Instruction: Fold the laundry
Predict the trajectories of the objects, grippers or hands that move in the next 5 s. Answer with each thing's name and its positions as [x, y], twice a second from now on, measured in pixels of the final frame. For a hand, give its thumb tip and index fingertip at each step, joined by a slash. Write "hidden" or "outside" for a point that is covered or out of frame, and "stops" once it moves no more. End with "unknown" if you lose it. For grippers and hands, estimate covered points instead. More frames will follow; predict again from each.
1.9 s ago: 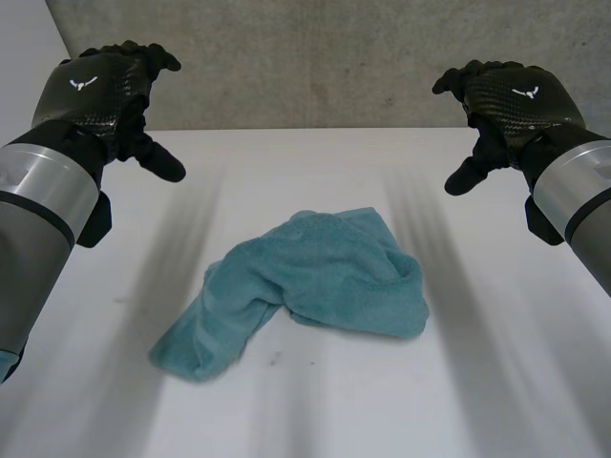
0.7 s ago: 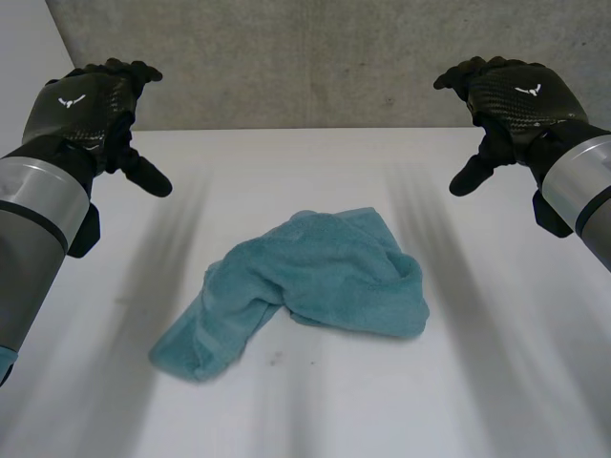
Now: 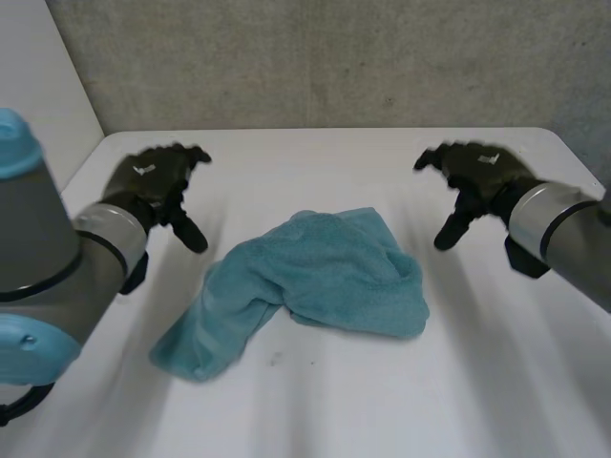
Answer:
teal towel: [296, 286] [296, 282] [309, 287] [321, 291] [325, 292] [325, 290] [318, 177] [326, 199] [326, 260] [313, 255] [312, 252]
left robot hand: [202, 248]/[208, 160] [241, 285]/[251, 237] [223, 293]/[239, 228] [205, 301]/[226, 219] [195, 301]/[223, 227] [189, 293]/[219, 240] [160, 155]/[168, 122] [154, 152]/[160, 108] [160, 199]/[172, 148] [157, 182]/[167, 140] [152, 195]/[162, 154]
right robot hand: [440, 245]/[417, 167] [408, 284]/[396, 248] [417, 280]/[391, 230] [427, 275]/[387, 211] [437, 280]/[388, 222] [439, 278]/[390, 241] [466, 162]/[439, 126] [500, 188]/[474, 132] [488, 292]/[455, 226] [453, 355]/[420, 286] [462, 322]/[441, 279]

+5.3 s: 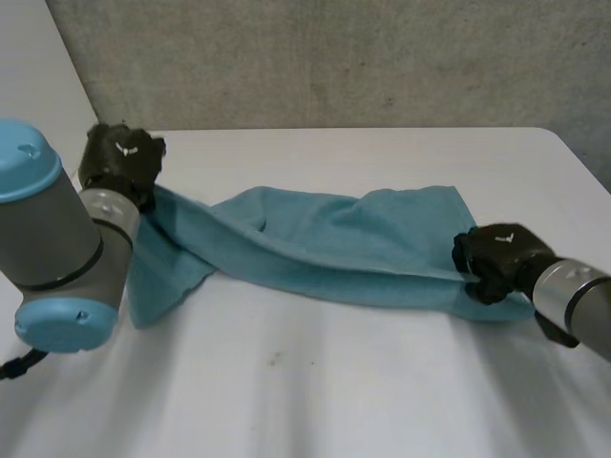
teal towel: [313, 250] [325, 130] [325, 119] [312, 242] [311, 248] [311, 248] [311, 248] [309, 246] stops
left robot hand: [149, 206]/[159, 164] outside outside [156, 302]/[184, 246] [143, 291]/[194, 227] [136, 309]/[189, 261] [139, 311]/[187, 266] [111, 303]/[157, 262] [103, 275]/[136, 237] [102, 241]/[118, 204] [119, 218]/[130, 175]
right robot hand: [473, 291]/[461, 265] outside outside [481, 278]/[454, 238] [474, 286]/[445, 244] [474, 291]/[444, 248] [474, 291]/[444, 248] [476, 293]/[446, 252] [470, 265]/[442, 226] [463, 226]/[435, 191] [453, 206]/[430, 166]

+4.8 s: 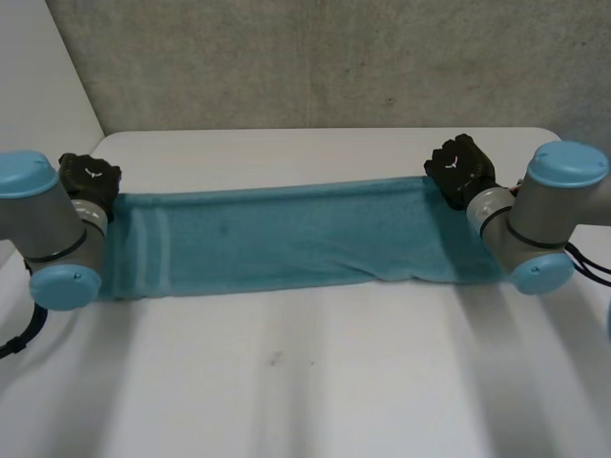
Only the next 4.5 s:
teal towel: [310, 237] [308, 246] [314, 247] [341, 252] [369, 257] [353, 262] [327, 267] [318, 270] [309, 272] [301, 275]
left robot hand: [108, 218]/[116, 183] [129, 217]/[144, 159] [118, 219]/[131, 138] [128, 230]/[139, 146] [138, 242]/[147, 154] [187, 258]/[203, 172] [245, 275]/[270, 193] [263, 275]/[286, 191] [280, 276]/[302, 190] [297, 277]/[318, 189]
right robot hand: [454, 205]/[429, 170] [462, 214]/[441, 166] [504, 241]/[481, 176] [500, 209]/[478, 157] [495, 176]/[476, 137] [461, 233]/[438, 181] [420, 312]/[390, 240] [407, 291]/[382, 217] [395, 270]/[373, 193] [382, 249]/[364, 170]

